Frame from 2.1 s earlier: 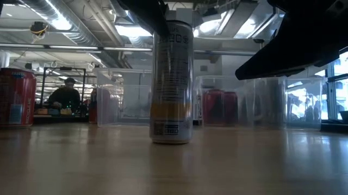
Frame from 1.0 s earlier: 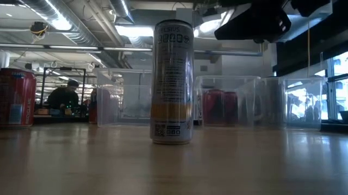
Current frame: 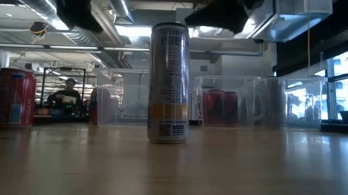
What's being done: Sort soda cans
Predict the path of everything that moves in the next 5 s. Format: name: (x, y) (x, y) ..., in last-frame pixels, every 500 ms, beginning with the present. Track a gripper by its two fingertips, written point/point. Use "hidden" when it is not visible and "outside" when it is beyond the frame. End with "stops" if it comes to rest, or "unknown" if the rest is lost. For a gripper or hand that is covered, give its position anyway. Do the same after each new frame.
tall silver Celsius can: (169, 83) (169, 83) (168, 83) (170, 81) (190, 62) (237, 26) (264, 34) (272, 52) (276, 62) (279, 69) (276, 86)
left gripper: (102, 31)/(73, 28) (125, 67)/(118, 44) (134, 74)/(132, 55) (143, 80)/(144, 64) (142, 81)/(143, 63) (141, 81)/(144, 63) (141, 81)/(144, 63) (143, 78)/(143, 62) (145, 65)/(141, 50) (144, 45)/(138, 29) (142, 34)/(136, 19)
right gripper: (185, 21)/(177, 0) (181, 28)/(157, 9) (171, 35)/(153, 19) (165, 39)/(152, 27) (186, 23)/(171, 15) (239, 0)/(229, 0) (265, 12)/(253, 14) (274, 30)/(260, 33) (278, 41)/(263, 44) (279, 47)/(264, 51) (278, 64)/(264, 67)

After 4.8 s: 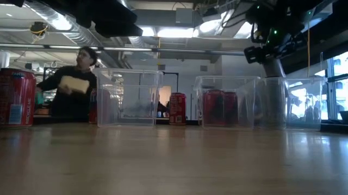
tall silver Celsius can: (278, 80) (274, 93) (274, 100) stops
left gripper: (142, 34)/(136, 19) (142, 34)/(136, 20) (142, 35)/(136, 20) (141, 36)/(136, 22) (141, 37)/(135, 22) (141, 36)/(136, 22) (141, 37)/(137, 21) (137, 35)/(134, 21) (130, 32)/(129, 20) (123, 28)/(125, 19) (120, 29)/(123, 20)
right gripper: (278, 57)/(264, 61) (279, 71)/(264, 74) (279, 78)/(265, 80) (279, 80)/(265, 81) (279, 80)/(265, 81) (282, 80)/(261, 81) (275, 70)/(253, 74) (252, 62)/(233, 64) (221, 58)/(205, 57) (190, 55)/(178, 49) (179, 70)/(169, 66)

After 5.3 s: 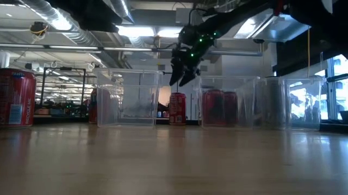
red soda can: (177, 109) (177, 109) (177, 109) (175, 106) (172, 88) (188, 59) (213, 52) (226, 65) (226, 71) (222, 72) (222, 75)
clear plastic bin: (227, 101) (228, 101) (228, 101) (228, 101) (228, 101) (228, 101) (228, 101) (227, 101) (221, 101) (212, 101) (212, 101)
dark red soda can: (214, 107) (215, 107) (216, 107) (216, 107) (216, 107) (216, 107) (216, 107) (215, 107) (211, 107) (207, 107) (204, 107)
right gripper: (180, 86)/(170, 85) (182, 93)/(171, 95) (185, 95)/(173, 99) (182, 91)/(171, 95) (180, 74)/(169, 77) (196, 45)/(186, 45) (220, 37)/(209, 38) (234, 48)/(223, 51) (236, 55)/(226, 57) (234, 56)/(226, 56) (237, 62)/(228, 61)

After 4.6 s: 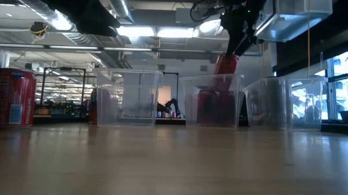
red soda can: (225, 73) (221, 75) (225, 76) (228, 82) (225, 97) (223, 107) stops
left gripper: (116, 36)/(120, 26) (116, 36)/(120, 26) (116, 36)/(120, 26) (116, 36)/(120, 26) (117, 36)/(120, 27) (117, 37)/(120, 28) (109, 39)/(113, 29) (86, 42)/(92, 31) (53, 49)/(60, 38) (33, 61)/(41, 54) (23, 72)/(31, 66)
right gripper: (237, 56)/(228, 56) (237, 63)/(229, 63) (240, 62)/(232, 61) (240, 64)/(231, 65) (233, 78)/(224, 80) (228, 87)/(219, 91) (223, 83)/(215, 86) (212, 74)/(206, 72) (199, 66)/(194, 60) (189, 56)/(185, 45) (184, 53)/(180, 41)

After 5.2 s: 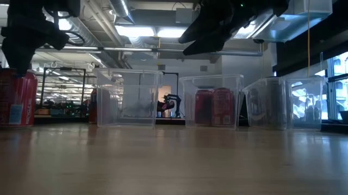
orange Fanta can: (17, 98) (18, 98) (19, 97) (21, 96) (22, 94) (47, 60) (87, 42) (118, 60) (135, 85) (138, 97) (140, 105)
left gripper: (22, 76)/(29, 70) (23, 76)/(29, 72) (23, 77)/(30, 71) (23, 78)/(31, 71) (23, 79)/(32, 70) (44, 43)/(51, 36) (80, 27)/(85, 21) (113, 47)/(117, 43) (133, 73)/(136, 69) (136, 86)/(140, 82) (138, 94)/(143, 92)
right gripper: (183, 54)/(179, 42) (181, 54)/(176, 43) (181, 54)/(176, 43) (181, 54)/(176, 43) (181, 54)/(176, 43) (181, 54)/(176, 43) (180, 54)/(175, 43) (180, 55)/(175, 44) (179, 58)/(174, 47) (177, 64)/(171, 54) (176, 66)/(170, 57)

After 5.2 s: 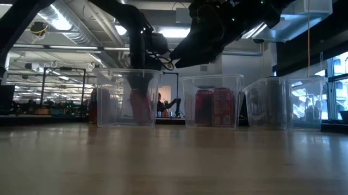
orange Fanta can: (141, 107) (144, 107) (146, 107) (148, 107) stops
left gripper: (139, 96)/(144, 94) (139, 96)/(147, 96) (136, 84)/(147, 84) (127, 59)/(137, 59) (112, 40)/(120, 39) (107, 43)/(117, 42) (100, 60)/(110, 61) (95, 79)/(107, 78) (94, 89)/(106, 88) (96, 94)/(105, 93) (97, 96)/(104, 94)

